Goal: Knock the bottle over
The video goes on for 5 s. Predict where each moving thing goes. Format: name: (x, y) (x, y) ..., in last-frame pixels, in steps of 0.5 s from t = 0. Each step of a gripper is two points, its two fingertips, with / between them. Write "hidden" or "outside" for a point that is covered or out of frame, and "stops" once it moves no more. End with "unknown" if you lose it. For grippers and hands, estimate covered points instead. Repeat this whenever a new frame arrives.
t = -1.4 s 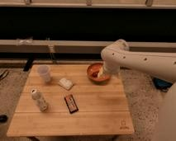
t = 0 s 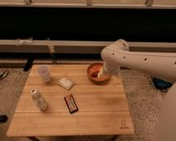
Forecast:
robot gripper: (98, 77)/(105, 73) (96, 78)/(103, 74) (94, 80)/(102, 76) (89, 89)/(97, 85) (79, 109)/(89, 106) (69, 114)/(79, 109) (54, 113)/(65, 106) (43, 110)/(53, 102) (36, 104)/(46, 96) (28, 102)/(37, 93) (25, 102)/(33, 92)

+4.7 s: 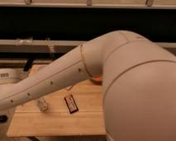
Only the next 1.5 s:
small white bottle: (40, 100) (40, 100) (40, 100) (43, 98)
robot gripper: (24, 102)/(33, 93) (25, 102)/(33, 92) (26, 101)/(33, 91) (35, 94)/(41, 85)

